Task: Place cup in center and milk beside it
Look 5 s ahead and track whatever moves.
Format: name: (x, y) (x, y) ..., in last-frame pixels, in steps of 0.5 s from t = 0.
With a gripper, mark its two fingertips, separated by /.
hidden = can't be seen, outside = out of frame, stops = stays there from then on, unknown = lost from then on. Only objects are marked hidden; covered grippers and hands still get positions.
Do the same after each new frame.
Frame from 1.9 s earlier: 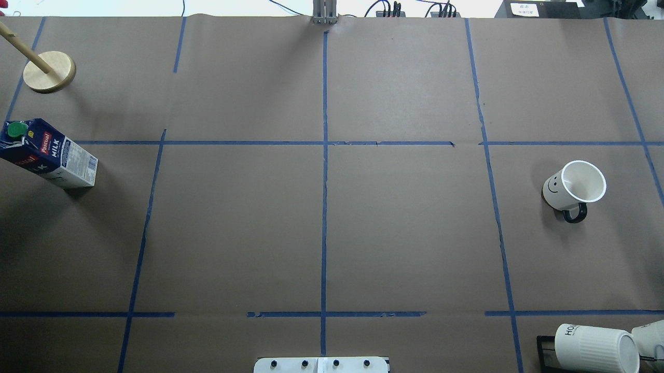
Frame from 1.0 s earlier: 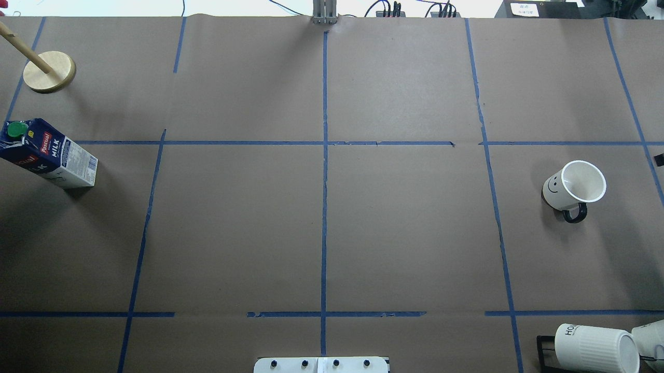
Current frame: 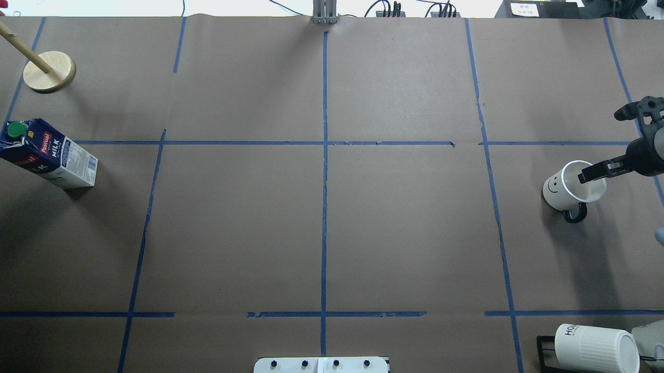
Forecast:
white mug with black handle: (574, 188) (574, 188) (551, 172) (510, 147) (406, 130) (349, 148) (333, 152) stops
robot's right gripper: (578, 179)/(613, 171) (577, 189)/(606, 182) (579, 187)/(583, 186) (525, 148)/(526, 148) (422, 134)/(423, 134) (368, 152)/(369, 152) (347, 160)/(350, 160) (351, 120)/(383, 125) (445, 81)/(486, 82) (588, 96)/(626, 89) outside

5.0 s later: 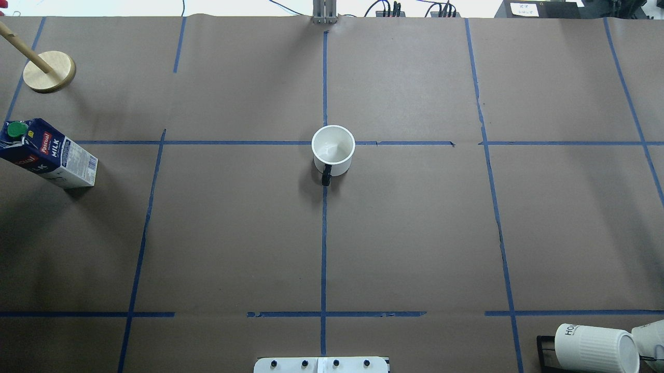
blue and white milk carton: (49, 153) (49, 153) (49, 153) (49, 153) (56, 147) (107, 114) (238, 133) (269, 139) (286, 145) (297, 148) (297, 148)
robot's left gripper: outside outside outside/(28, 119) (3, 138)/(47, 137) (27, 138)/(50, 138) (85, 99)/(105, 99) (227, 116)/(246, 115) (279, 128)/(298, 127) (284, 131)/(303, 130) (276, 133)/(312, 131) (243, 98)/(287, 97)

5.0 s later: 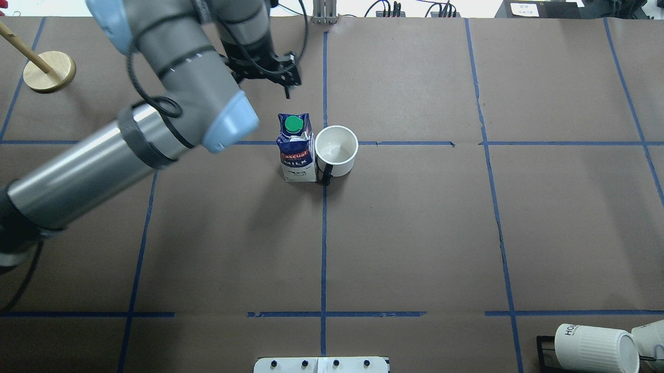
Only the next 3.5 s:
robot's left gripper: (243, 98)/(287, 97) (128, 68)/(171, 73) outside/(6, 103) outside outside outside stops

